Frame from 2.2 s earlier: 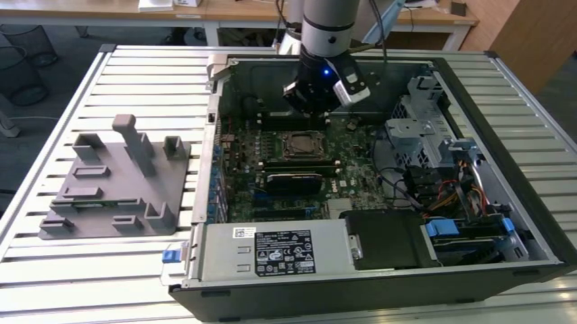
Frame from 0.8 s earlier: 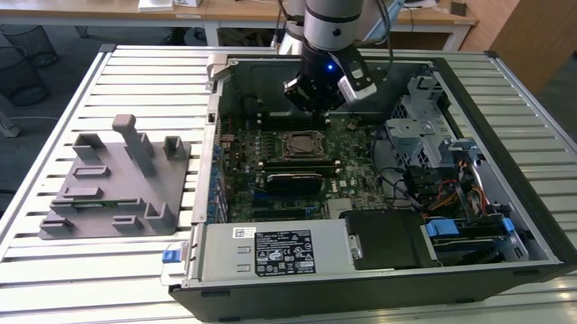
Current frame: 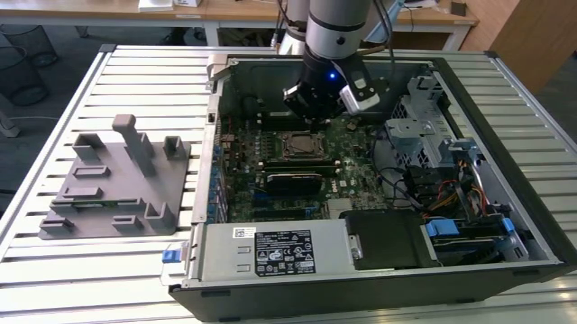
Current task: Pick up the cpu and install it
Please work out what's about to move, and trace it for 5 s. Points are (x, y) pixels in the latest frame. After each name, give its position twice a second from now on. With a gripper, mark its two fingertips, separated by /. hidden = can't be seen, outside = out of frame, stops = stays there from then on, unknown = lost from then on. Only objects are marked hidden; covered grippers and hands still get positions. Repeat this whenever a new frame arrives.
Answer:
gripper: (313, 136)/(312, 136) (308, 137)/(308, 137) (309, 142)/(308, 142) (308, 146)/(308, 146) (306, 146)/(306, 146) (303, 148)/(302, 148) (301, 151)/(301, 151) (299, 153)/(299, 153) (296, 154)/(296, 154) stops

